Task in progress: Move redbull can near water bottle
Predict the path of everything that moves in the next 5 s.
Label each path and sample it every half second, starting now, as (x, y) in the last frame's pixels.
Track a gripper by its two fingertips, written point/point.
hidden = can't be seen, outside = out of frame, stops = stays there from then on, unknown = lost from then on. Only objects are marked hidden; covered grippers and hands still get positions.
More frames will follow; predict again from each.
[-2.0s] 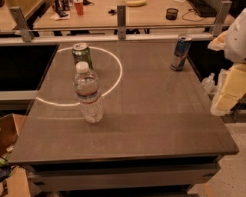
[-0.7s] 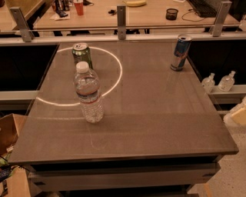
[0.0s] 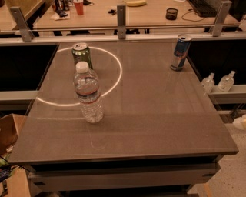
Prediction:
robot gripper: (235, 123)/(244, 85) (236, 124)/(244, 93) (235, 123)/(244, 96) (226, 114)/(244, 90) (218, 106)/(244, 84) (208, 96)/(244, 76) (194, 82)/(244, 65) (186, 75)/(235, 59) (178, 71)/(224, 54) (170, 66)/(212, 49) (168, 61)/(203, 46)

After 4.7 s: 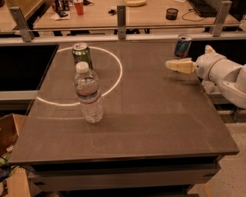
blue and silver Red Bull can: (181, 53) (181, 52) (182, 52) (182, 52) (181, 54) (175, 61) (171, 64) (166, 66) (156, 72) (145, 80) (133, 87)
robot gripper: (168, 64)/(208, 47) (168, 59)/(201, 46) (169, 55)/(193, 45) (170, 52)/(185, 45) (169, 54)/(176, 47) (162, 62)/(167, 54) (158, 66)/(162, 57) (152, 67)/(156, 58) (142, 75)/(144, 65) (131, 85)/(132, 73) (119, 93)/(119, 80)

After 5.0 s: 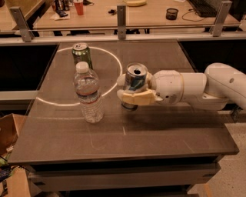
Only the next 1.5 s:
blue and silver Red Bull can: (133, 87) (128, 91) (123, 95) (120, 98)
robot gripper: (119, 93)/(119, 80) (114, 98)/(114, 85) (110, 103)/(109, 89) (106, 106)/(106, 92)

